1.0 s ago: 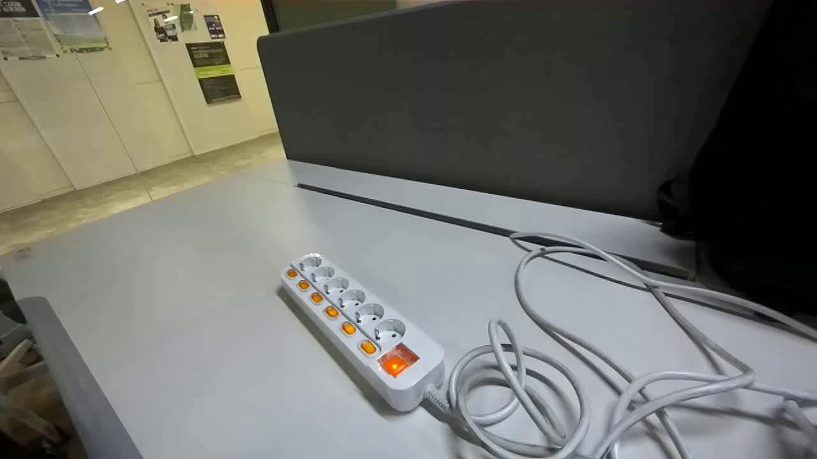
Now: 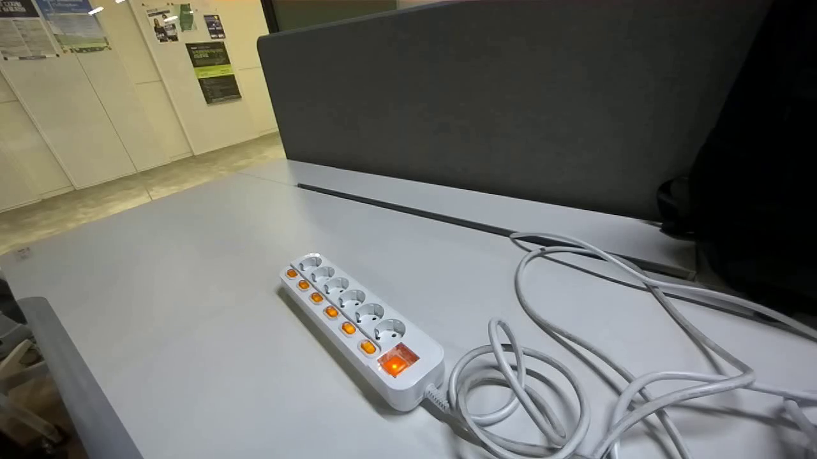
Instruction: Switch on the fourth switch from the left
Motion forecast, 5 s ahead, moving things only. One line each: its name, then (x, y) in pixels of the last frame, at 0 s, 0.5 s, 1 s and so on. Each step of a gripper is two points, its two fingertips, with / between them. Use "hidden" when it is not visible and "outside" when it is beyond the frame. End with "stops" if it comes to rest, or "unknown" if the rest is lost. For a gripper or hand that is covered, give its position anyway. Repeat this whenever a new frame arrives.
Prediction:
gripper: outside outside (242, 78)/(173, 113) (274, 168)/(213, 183) (300, 201)/(242, 206) (319, 234)/(280, 233) (313, 251)/(303, 250) (312, 262)/(311, 262) (314, 269)/(313, 269) (318, 297)/(318, 297) (323, 293)/(323, 293)

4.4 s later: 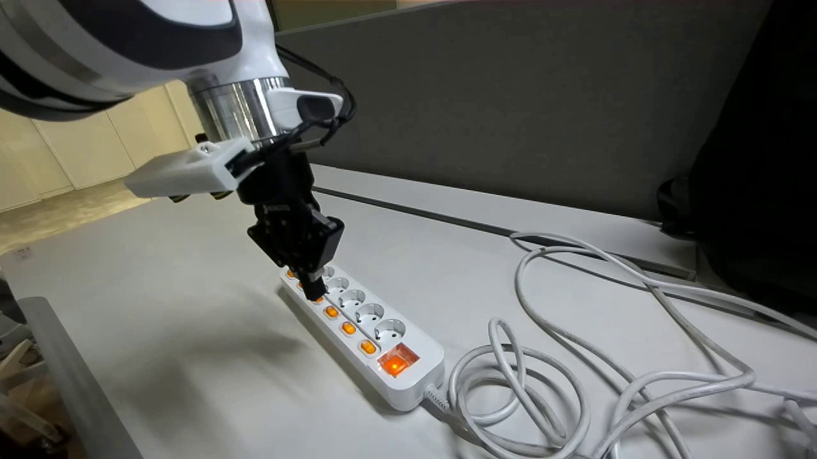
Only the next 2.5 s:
gripper: (318, 295)/(318, 295) (321, 293)/(321, 293) (329, 302)/(329, 301) stops

